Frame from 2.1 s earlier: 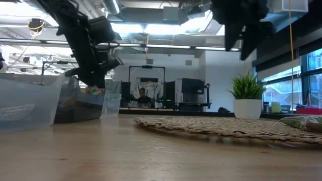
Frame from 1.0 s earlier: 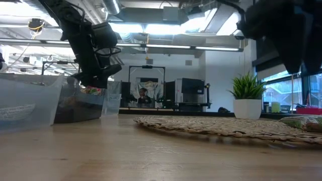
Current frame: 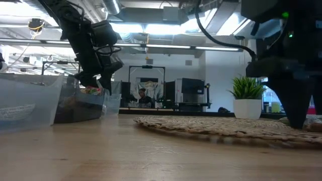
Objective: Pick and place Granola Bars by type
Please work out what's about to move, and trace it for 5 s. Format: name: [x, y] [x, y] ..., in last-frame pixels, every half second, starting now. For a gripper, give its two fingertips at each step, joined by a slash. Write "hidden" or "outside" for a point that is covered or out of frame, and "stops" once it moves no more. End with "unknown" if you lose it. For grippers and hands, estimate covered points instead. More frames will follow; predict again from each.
green-wrapped granola bar: [306, 124] [304, 124] [300, 123] [290, 117] [256, 77] [206, 15] hidden hidden hidden hidden hidden
round woven placemat: [237, 128] [235, 128] [232, 128] [228, 128] [225, 128] stops
robot's left gripper: [102, 97]/[110, 95] [102, 97]/[110, 95] [102, 97]/[110, 95] [118, 76]/[125, 73] [133, 48]/[137, 41] [144, 12]/outside outside outside outside outside outside
robot's right gripper: [297, 129]/outside [292, 137]/outside [297, 136]/[315, 136] [288, 123]/[297, 124] [268, 113]/[275, 114] [193, 15]/[196, 21] outside outside outside outside outside

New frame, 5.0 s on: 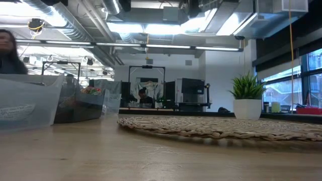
robot's left gripper: outside outside outside [115, 44]/[119, 41] [101, 82]/[106, 81] [100, 93]/[105, 92] [102, 90]/[110, 87] [104, 44]/[108, 36] [88, 45]/[87, 36] [86, 42]/[81, 31] [86, 46]/[82, 36]
robot's right gripper: outside outside outside [184, 9]/[189, 26] [182, 18]/[188, 34] [182, 20]/[188, 35] [185, 21]/[189, 36] [211, 12]/[208, 31] [243, 10]/[232, 30] [261, 13]/[244, 32] [258, 12]/[243, 31]

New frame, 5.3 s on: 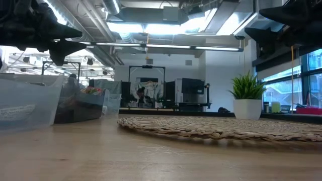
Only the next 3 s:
robot's right gripper: [258, 12]/[244, 29] [266, 10]/[252, 28] [274, 4]/[258, 21] [273, 14]/[257, 30] stops

